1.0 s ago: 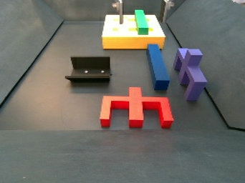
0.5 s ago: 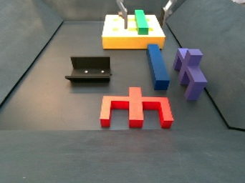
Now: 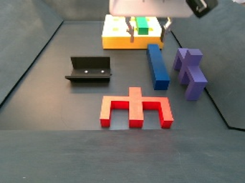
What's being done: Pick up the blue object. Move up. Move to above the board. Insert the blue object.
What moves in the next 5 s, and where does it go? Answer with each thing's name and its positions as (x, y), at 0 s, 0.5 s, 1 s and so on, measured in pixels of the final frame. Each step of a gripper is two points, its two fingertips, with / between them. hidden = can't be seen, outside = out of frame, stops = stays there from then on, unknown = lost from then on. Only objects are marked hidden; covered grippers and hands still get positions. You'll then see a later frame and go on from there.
blue rectangular bar: (158, 67) (158, 67) (158, 67) (158, 67) (158, 66) (160, 68) (162, 65) (165, 56) (178, 10) hidden hidden
gripper: (131, 40)/(160, 40) (137, 55)/(163, 54) (141, 59)/(167, 58) (142, 66)/(166, 65) (148, 65)/(159, 64) (150, 66)/(161, 66) (151, 66)/(162, 65) (153, 55)/(164, 55) (161, 15)/(175, 14) outside outside

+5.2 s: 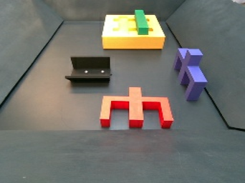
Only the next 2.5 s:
blue rectangular bar: hidden hidden hidden (121, 2) (122, 9) (123, 19)
gripper: outside outside outside outside (117, 12)/(126, 12) (117, 20)/(126, 20)

